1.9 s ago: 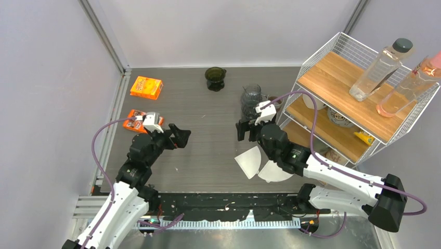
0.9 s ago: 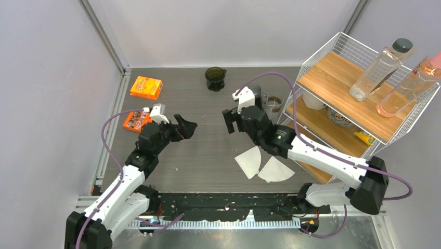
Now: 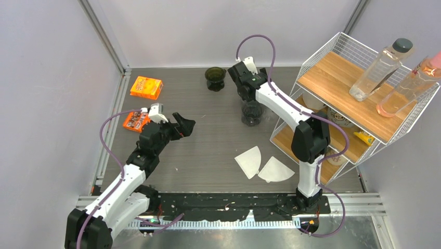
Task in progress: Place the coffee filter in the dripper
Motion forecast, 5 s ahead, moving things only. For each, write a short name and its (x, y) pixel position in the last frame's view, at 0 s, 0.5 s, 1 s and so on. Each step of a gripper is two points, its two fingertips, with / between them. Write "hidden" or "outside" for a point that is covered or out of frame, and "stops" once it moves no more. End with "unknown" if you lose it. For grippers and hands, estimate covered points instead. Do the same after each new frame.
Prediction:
robot's left gripper: (178, 124)/(194, 121) (177, 126)/(193, 122) (173, 127)/(189, 122) (172, 127)/(189, 123) (172, 127)/(189, 123) (165, 129)/(182, 123) (158, 138)/(175, 130) (157, 143)/(174, 135) (156, 144)/(173, 136) stops
robot's right gripper: (252, 94)/(269, 89) (262, 97)/(272, 94) (266, 99)/(271, 99) (269, 99)/(270, 99) (270, 92)/(271, 92) (240, 80)/(241, 80) (202, 128)/(202, 127) (197, 145)/(196, 144) (197, 148)/(197, 146) (195, 150)/(193, 135) (208, 109)/(223, 92)

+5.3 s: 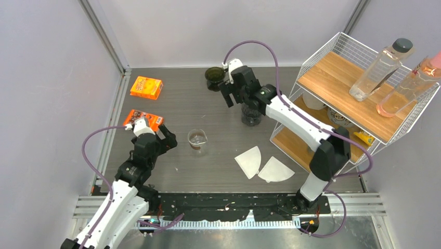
smoky grey dripper: (252, 113) (252, 113) (252, 113) (252, 112) hidden hidden hidden (198, 124) (197, 125) (196, 127) (196, 129)
robot's right gripper: (229, 98)/(247, 88) (236, 111)/(250, 102) (241, 113)/(249, 108) (246, 113)/(247, 112) (228, 109)/(229, 108) (202, 129)/(202, 128) (195, 132)/(195, 131) (192, 134)/(192, 133) (192, 136)/(192, 134) (192, 138)/(193, 134) (190, 142)/(192, 130)

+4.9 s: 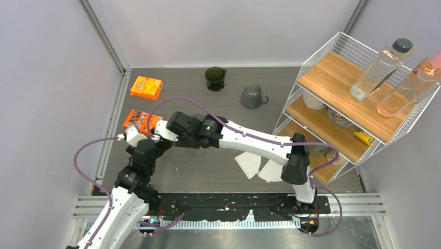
white paper coffee filter: (249, 162) (249, 162) (249, 162) (249, 162) (249, 163) (249, 164) (243, 163) (244, 162) (244, 154) (243, 139) (237, 127)
robot's left gripper: (150, 148)/(166, 136) (150, 148)/(165, 136) (149, 148)/(165, 136) (149, 149)/(165, 137) (150, 149)/(165, 137) (150, 149)/(166, 137) (150, 148)/(166, 137) (150, 148)/(166, 136) (148, 148)/(164, 136) (155, 127)/(172, 121) (205, 109)/(214, 123)
robot's right gripper: (191, 140)/(192, 131) (186, 141)/(192, 119) (224, 114)/(245, 106) (238, 141)/(258, 138) (246, 153)/(266, 153) (246, 158)/(264, 159) (241, 158)/(257, 159) (243, 156)/(250, 157) (242, 146)/(245, 146) (245, 128)/(249, 127) (235, 121)/(239, 119)

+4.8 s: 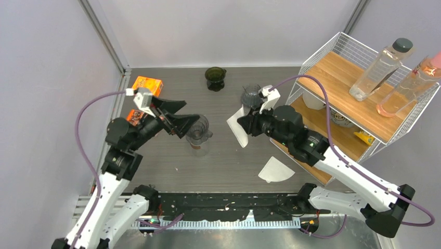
white paper coffee filter: (238, 127) (232, 127) (232, 125) (234, 121) (234, 118) (230, 120) (225, 122) (224, 124) stops
robot's left gripper: (187, 102)/(200, 114) (221, 121)/(227, 134) (228, 122)/(232, 130) (231, 122)/(234, 126) (233, 123)/(233, 123) (229, 127)/(230, 127) (221, 129)/(221, 129) stops
robot's right gripper: (238, 120)/(241, 119) (232, 122)/(235, 119) (230, 118)/(234, 115) (229, 116)/(233, 113) (231, 115)/(239, 110) (236, 115)/(255, 107) (240, 126)/(258, 116) (240, 123)/(258, 112) (236, 126)/(253, 114) (234, 128)/(250, 116) (233, 132)/(247, 118)

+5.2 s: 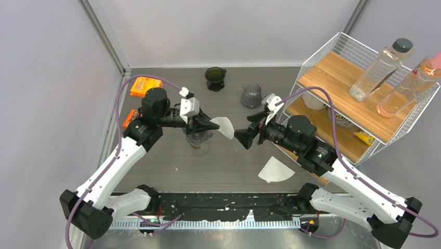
white paper coffee filter: (223, 127) (227, 118) (227, 120) (227, 126) (228, 128) (229, 125) (231, 123) (243, 107) (248, 107) (247, 106) (242, 107)
robot's left gripper: (219, 126)/(219, 127) (223, 121)/(223, 121) (223, 121)/(223, 122) (224, 126)/(223, 126) (224, 127)/(224, 128) (225, 127)/(225, 128) (226, 118)/(226, 130) (220, 99)/(234, 112) (229, 104)/(245, 116) (226, 106)/(244, 115) (218, 103)/(238, 108)
robot's right gripper: (233, 132)/(247, 117) (235, 126)/(251, 115) (235, 125)/(250, 113) (225, 128)/(238, 113) (225, 126)/(232, 116) (228, 124)/(229, 124) (230, 122)/(230, 121) (245, 105)/(245, 105) (250, 104)/(250, 104) (248, 105)/(249, 105) (241, 106)/(241, 106)

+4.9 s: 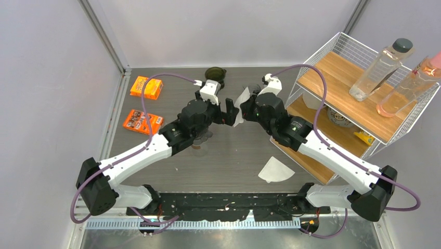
white paper coffee filter: (242, 107) (240, 108) (238, 110) (236, 113) (236, 113) (234, 114) (234, 115) (225, 112) (197, 109) (193, 127) (198, 123)
robot's left gripper: (219, 103)/(239, 109) (223, 100)/(238, 104) (232, 103)/(235, 104) (228, 105)/(229, 106) (225, 107)/(226, 108) (226, 108)/(227, 109) (228, 106)/(228, 107) (219, 101)/(220, 101) (186, 104)/(187, 104) (182, 125)/(182, 125) (189, 125)/(190, 125)
robot's right gripper: (242, 105)/(242, 106) (239, 106)/(240, 106) (240, 106)/(240, 106) (246, 106)/(246, 106) (248, 107)/(248, 107) (243, 110)/(245, 109) (232, 112)/(249, 107) (236, 131)/(252, 121) (235, 141)/(251, 132) (237, 143)/(253, 134) (237, 145)/(253, 134)

